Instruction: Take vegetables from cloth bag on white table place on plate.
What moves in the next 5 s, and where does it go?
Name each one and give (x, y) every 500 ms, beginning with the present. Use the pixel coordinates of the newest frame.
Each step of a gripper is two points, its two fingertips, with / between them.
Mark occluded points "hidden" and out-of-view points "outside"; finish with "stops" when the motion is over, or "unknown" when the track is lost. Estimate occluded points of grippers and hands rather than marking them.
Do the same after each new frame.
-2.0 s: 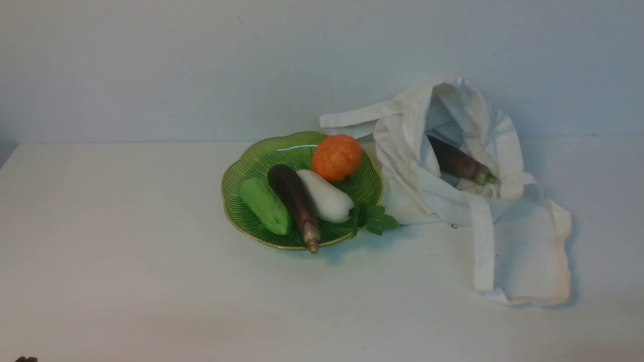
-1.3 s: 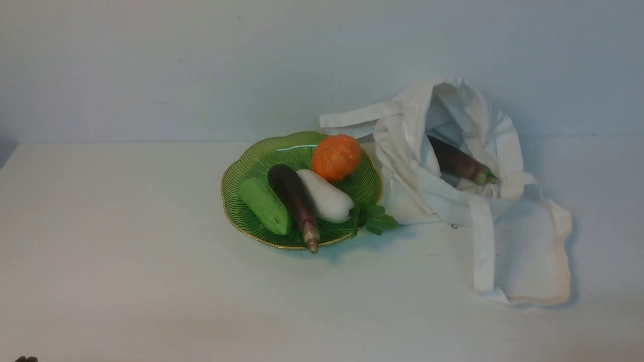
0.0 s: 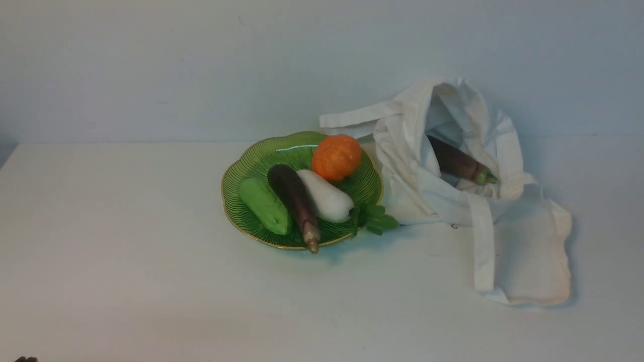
plump purple eggplant: (455, 160) (455, 160) (455, 160) (463, 156) (472, 151) (490, 148) (424, 191) (340, 208) (305, 195) (300, 193) (299, 194)
slender dark purple eggplant: (296, 203) (296, 203) (296, 203) (296, 203) (296, 203) (296, 203) (296, 203) (285, 201) (275, 199) stops
green gourd: (265, 205) (265, 205) (265, 205) (265, 205) (265, 205) (265, 205) (265, 205) (256, 202) (248, 198) stops
robot's right gripper: outside (586, 164)/(607, 164) (479, 150)/(508, 145) (450, 166)/(474, 161) (466, 176)/(483, 171) (526, 140)/(548, 134) (436, 208)/(455, 202) (343, 244)/(361, 237) (317, 203)/(334, 198) (309, 199)/(337, 193) (344, 69)/(370, 58)

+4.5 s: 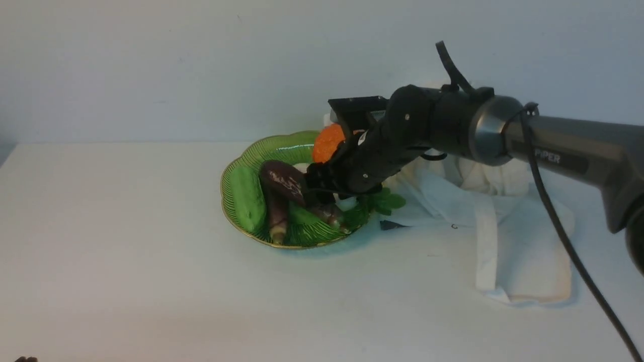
robot's right gripper: (309, 199)/(337, 193) (344, 69)/(370, 58) outside outside outside outside outside outside outside stops

